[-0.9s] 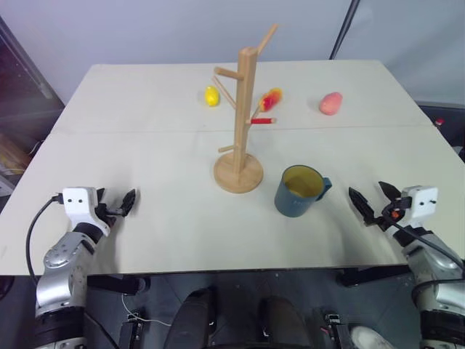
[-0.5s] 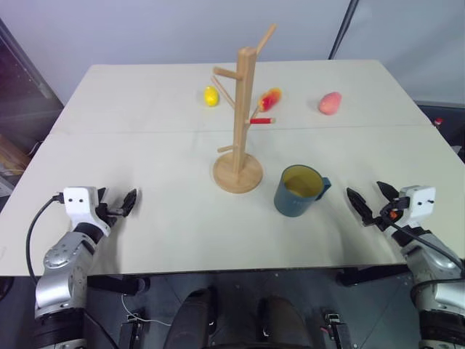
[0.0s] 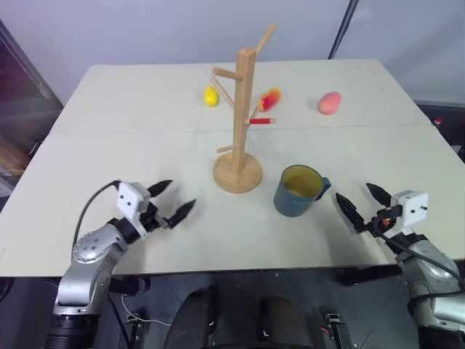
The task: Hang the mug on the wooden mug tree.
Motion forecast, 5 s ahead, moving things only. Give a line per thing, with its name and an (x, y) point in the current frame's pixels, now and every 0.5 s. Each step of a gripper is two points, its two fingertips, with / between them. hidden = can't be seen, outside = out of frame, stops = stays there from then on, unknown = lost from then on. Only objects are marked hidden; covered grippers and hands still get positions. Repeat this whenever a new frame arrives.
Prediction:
blue mug with yellow interior: (299, 190) (299, 190) (296, 189) (294, 188) (296, 196) (284, 166) (278, 153) (273, 148) (268, 147) (262, 146) (256, 150)
left gripper: (173, 180)/(196, 199) (207, 193)/(225, 222) (206, 196)/(223, 225) (206, 192)/(224, 220) (206, 184)/(224, 212) (208, 171)/(227, 200) (211, 164)/(229, 195) (213, 158)/(231, 192) (215, 155)/(234, 189) (219, 147)/(238, 183) (220, 144)/(240, 180)
right gripper: (336, 193)/(365, 182) (325, 195)/(355, 181) (312, 186)/(338, 170) (310, 183)/(320, 171) (308, 180)/(312, 172) (293, 141)/(295, 133) (284, 126)/(285, 118) (277, 120)/(279, 112) (271, 119)/(272, 111) (264, 119)/(266, 111) (261, 123)/(267, 96)

